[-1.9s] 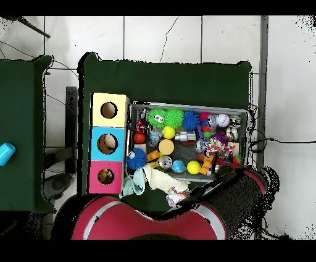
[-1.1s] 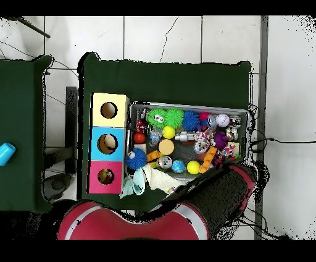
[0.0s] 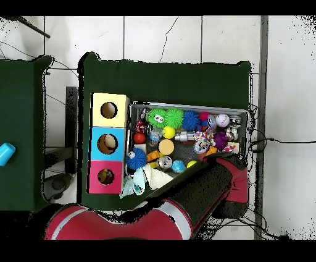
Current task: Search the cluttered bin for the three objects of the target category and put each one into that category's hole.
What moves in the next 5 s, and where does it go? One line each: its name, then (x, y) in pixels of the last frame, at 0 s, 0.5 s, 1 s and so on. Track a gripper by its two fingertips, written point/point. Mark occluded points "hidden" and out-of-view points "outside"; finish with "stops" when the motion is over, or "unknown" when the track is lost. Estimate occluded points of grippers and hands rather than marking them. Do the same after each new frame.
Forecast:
long orange toy brick: (208, 159) (208, 159) (207, 159) (206, 159) (206, 159) (205, 159) (193, 157) (180, 154) (176, 154) (174, 154) (172, 154)
purple spiky ball: (220, 139) (220, 139) (220, 139) (220, 140) (220, 140) (219, 141) (218, 144) (215, 147) stops
crumpled colorful paper: (228, 150) (227, 150) (226, 150) (224, 149) (224, 150) (223, 152) (212, 151) (198, 150) (192, 149) (183, 149) (171, 148)
brown mini football: (204, 156) (204, 156) (204, 156) (204, 156) (203, 156) (202, 156) (196, 155) (188, 154) stops
crushed clear plastic bottle: (200, 147) (200, 147) (199, 148) (194, 149) (191, 150) (190, 150) (183, 151) (175, 152) hidden hidden hidden
gripper: (226, 158)/(237, 158) (228, 153)/(238, 156) (224, 151)/(233, 153) (217, 149)/(226, 151) (219, 150)/(226, 151) (222, 151)/(222, 151) (212, 155)/(212, 155) (197, 155)/(197, 155) (189, 153)/(189, 153) (182, 152)/(182, 152) (170, 151)/(170, 151)

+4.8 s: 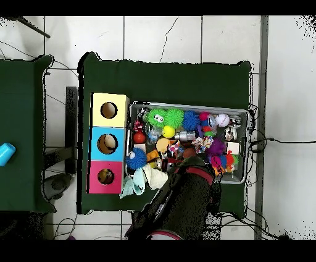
long orange toy brick: (172, 154) (172, 153) (172, 153) (180, 155) (188, 155) stops
crumpled colorful paper: (175, 148) (161, 147) (152, 148) stops
brown mini football: (190, 154) (190, 154) (190, 154) (192, 154) (196, 153) stops
gripper: (173, 152)/(173, 152) (158, 151)/(158, 151) (148, 150)/(156, 153) (161, 151)/(169, 154) (188, 162)/(198, 162) (202, 160)/(212, 159) (217, 168)/(227, 167) (227, 169)/(237, 169) (231, 168)/(241, 168) (229, 163)/(238, 163) (228, 158)/(237, 157)

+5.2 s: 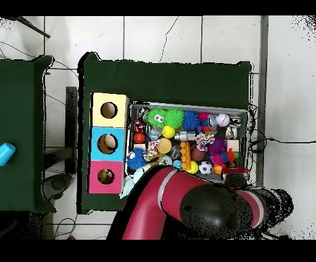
tan plush toy: (227, 166) (227, 165) (219, 163) hidden hidden hidden hidden (207, 156) stops
long orange toy brick: (186, 156) (186, 156) (184, 155) (181, 154) (180, 153) (179, 153) stops
purple spiky ball: (217, 146) (217, 146) (213, 146) (206, 145) (203, 145) (206, 147) (218, 151) stops
rainbow spiky caterpillar toy: (224, 158) (224, 158) (214, 158) (206, 155) (198, 153) (190, 151) (184, 150) (186, 151) (178, 149) (179, 149) (184, 150)
mini basketball: (219, 169) (219, 169) (212, 170) (207, 168) (216, 167) (228, 168) (230, 170) stops
mini soccer ball: (205, 168) (205, 168) (198, 168) (194, 167) (193, 167) (190, 163) (196, 166) stops
crumpled colorful paper: (204, 142) (204, 141) (203, 139) (201, 133) stops
yellow ball: (192, 168) (192, 167) (185, 167) (181, 167) (180, 167) (181, 166) (180, 166) hidden hidden hidden (183, 167)
blue globe ball: (178, 166) (178, 166) (173, 166) (168, 166) stops
brown mini football: (198, 153) (198, 153) (196, 153) (191, 152) (189, 151) (188, 150) (189, 150) (193, 151) stops
gripper: (231, 158)/(235, 157) (232, 159)/(232, 159) (221, 160)/(221, 160) (211, 156)/(211, 156) (200, 157)/(200, 157) (189, 156)/(189, 156) (182, 154)/(182, 154) (175, 150)/(175, 150) (173, 149)/(173, 149) (175, 152)/(175, 152) (182, 152)/(189, 152)

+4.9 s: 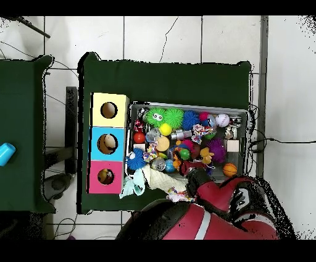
tan plush toy: (206, 156) (206, 155) (213, 156) (215, 157) (209, 159) (206, 159) stops
purple toy brick: (208, 169) (209, 169) hidden (212, 168) (214, 167) stops
gripper: (178, 151)/(186, 151) (193, 155)/(201, 155) (202, 158)/(211, 158) (204, 159)/(213, 158) (203, 166)/(212, 163) (209, 165)/(219, 162) (223, 167)/(233, 166) (225, 169)/(234, 169) (219, 168)/(229, 168) (216, 167)/(225, 167) (215, 166)/(224, 166)

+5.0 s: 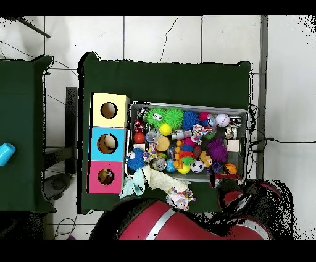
tan plush toy: (206, 159) (206, 159) (206, 159) (206, 159) (207, 159) (207, 158) (206, 157) (203, 157) (202, 158) (198, 160) (186, 160)
gripper: (215, 166)/(224, 166) (216, 163)/(225, 164) (212, 163)/(221, 164) (207, 162)/(215, 163) (204, 161)/(213, 161) (206, 158)/(214, 159) (208, 157)/(210, 158) (206, 157)/(207, 157) (205, 160)/(206, 160) (204, 164)/(205, 164) (190, 166)/(192, 166)

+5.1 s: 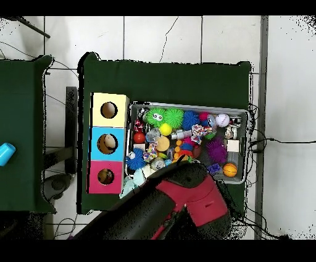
tan plush toy: (183, 160) (166, 158) (153, 162) (143, 173) (137, 179) (136, 182) (132, 186) (125, 191) (122, 194) (121, 198) (119, 204)
gripper: (187, 165)/(188, 165) (169, 162)/(171, 162) (156, 163)/(158, 164) (145, 175)/(147, 175) (140, 180)/(141, 180) (139, 183)/(140, 184) (137, 187)/(138, 188) (126, 194)/(128, 194) (124, 198)/(125, 198) (123, 199)/(124, 200) (119, 210)/(120, 210)

